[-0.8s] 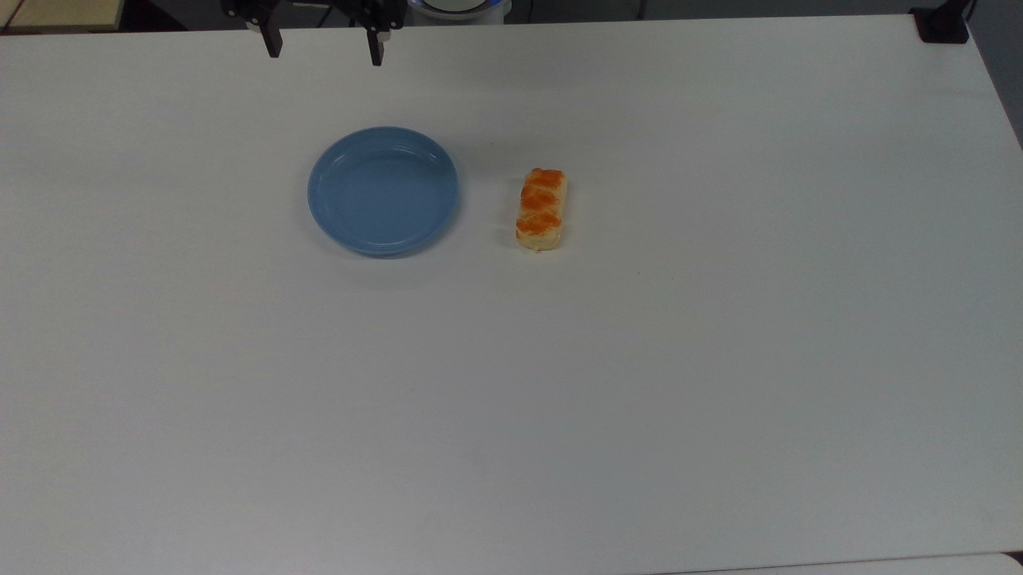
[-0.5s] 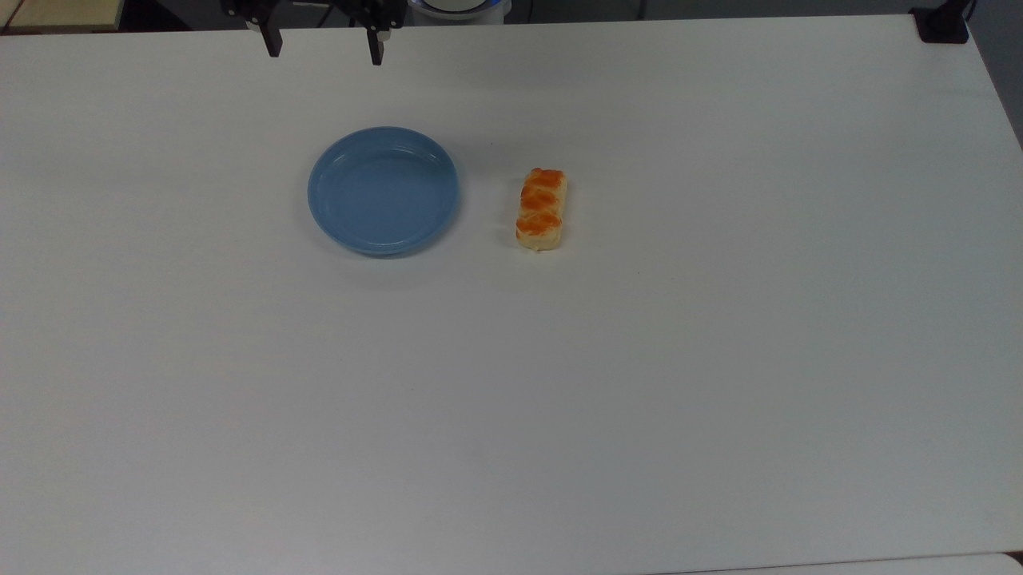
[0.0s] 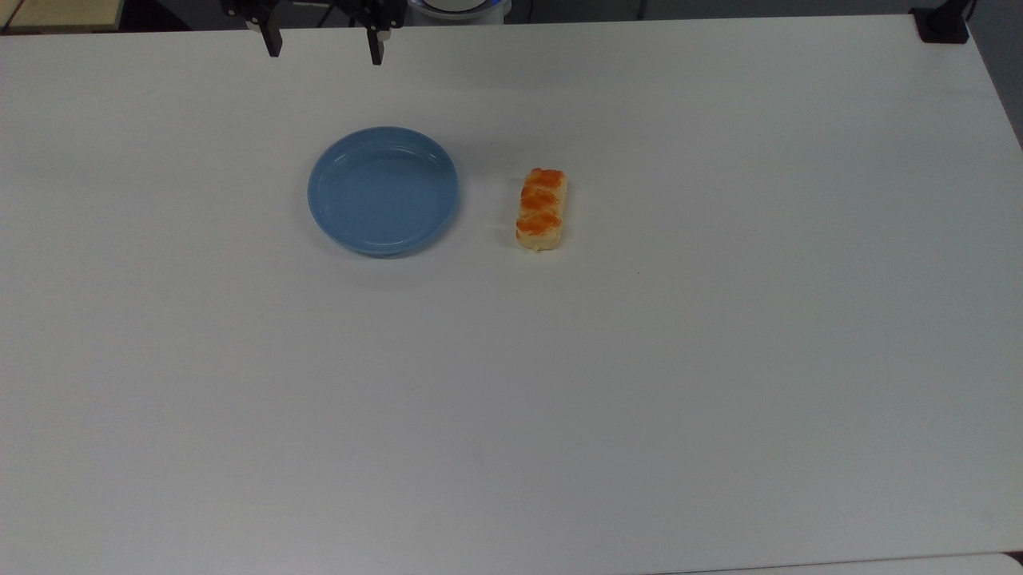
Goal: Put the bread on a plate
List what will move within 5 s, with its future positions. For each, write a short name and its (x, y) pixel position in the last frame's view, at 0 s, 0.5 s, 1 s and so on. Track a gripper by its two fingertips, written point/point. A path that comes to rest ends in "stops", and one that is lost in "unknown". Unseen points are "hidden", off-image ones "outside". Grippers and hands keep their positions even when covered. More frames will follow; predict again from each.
golden bread roll: (542, 209) (542, 209) (542, 209) (542, 209) (542, 209) (542, 209) (542, 209) (551, 210) (548, 188) (497, 173) (429, 181)
gripper: (285, 60)/(375, 66) (294, 61)/(384, 65) (411, 86)/(497, 76) (480, 123)/(557, 107) (512, 191)/(581, 176) (511, 200)/(577, 187) (510, 211)/(575, 199) (522, 229)/(579, 218) (535, 212)/(569, 205) (481, 186)/(518, 176) (405, 211)/(443, 203)

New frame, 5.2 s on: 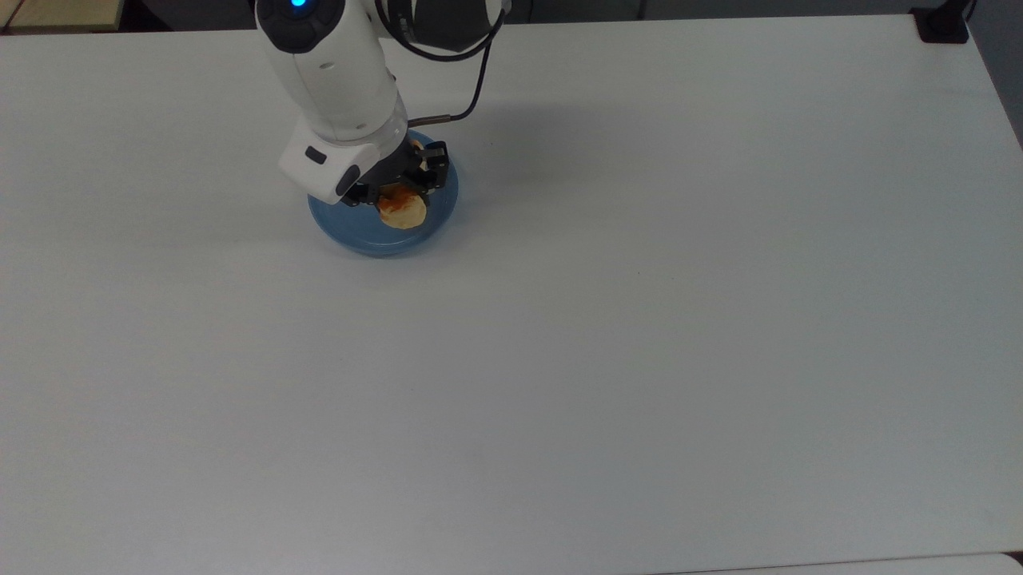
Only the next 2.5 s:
golden bread roll: (408, 184) (384, 187) (390, 206) stops
gripper: (390, 212)/(427, 203) (365, 214)/(406, 205) (356, 216)/(416, 203) (348, 208)/(417, 195) (295, 125)/(377, 116) (322, 44)/(406, 29)

